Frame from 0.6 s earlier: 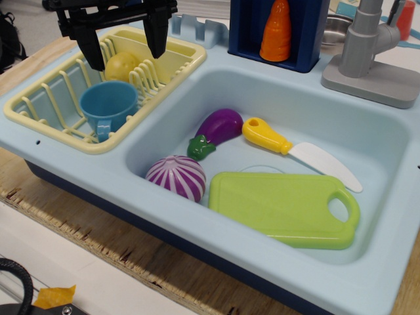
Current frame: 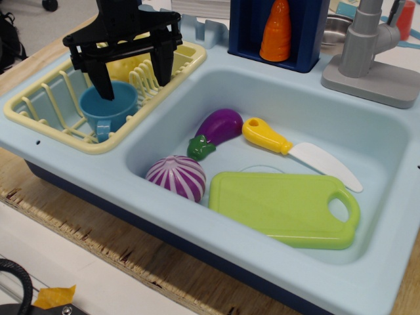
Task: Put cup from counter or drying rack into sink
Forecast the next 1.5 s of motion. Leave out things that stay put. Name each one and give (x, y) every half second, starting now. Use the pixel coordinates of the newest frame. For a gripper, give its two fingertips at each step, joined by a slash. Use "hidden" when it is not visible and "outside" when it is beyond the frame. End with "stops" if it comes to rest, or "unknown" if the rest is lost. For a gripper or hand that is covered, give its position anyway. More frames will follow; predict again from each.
blue plastic cup: (109, 110) (109, 104) (108, 72) (124, 47)
black robot gripper: (109, 100)/(164, 85) (116, 106)/(159, 90) (123, 69)/(153, 64) (146, 40)/(165, 44)

